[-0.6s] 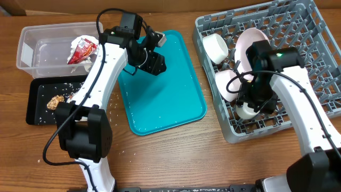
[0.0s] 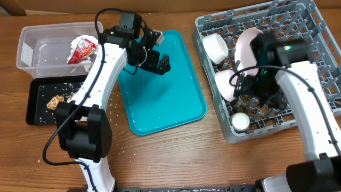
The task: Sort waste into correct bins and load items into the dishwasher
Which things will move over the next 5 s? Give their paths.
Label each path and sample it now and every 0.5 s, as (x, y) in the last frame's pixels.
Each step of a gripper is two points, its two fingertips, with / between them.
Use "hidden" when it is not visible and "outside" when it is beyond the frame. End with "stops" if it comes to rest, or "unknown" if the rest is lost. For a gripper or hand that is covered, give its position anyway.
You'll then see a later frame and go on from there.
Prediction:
robot's left gripper: (150, 62)/(170, 67) (155, 47)/(176, 44) (148, 47)/(171, 43) (148, 47)/(170, 42) (148, 47)/(170, 42) (148, 47)/(170, 42) (144, 52)/(167, 48) (125, 32)/(154, 41) (106, 87)/(135, 97) (106, 109)/(133, 116) (104, 110)/(132, 116)
robot's right gripper: (239, 98)/(269, 105) (247, 83)/(281, 91) (296, 136)/(337, 136) (272, 91)/(306, 95) (250, 105)/(278, 102) (246, 108)/(273, 105) stops

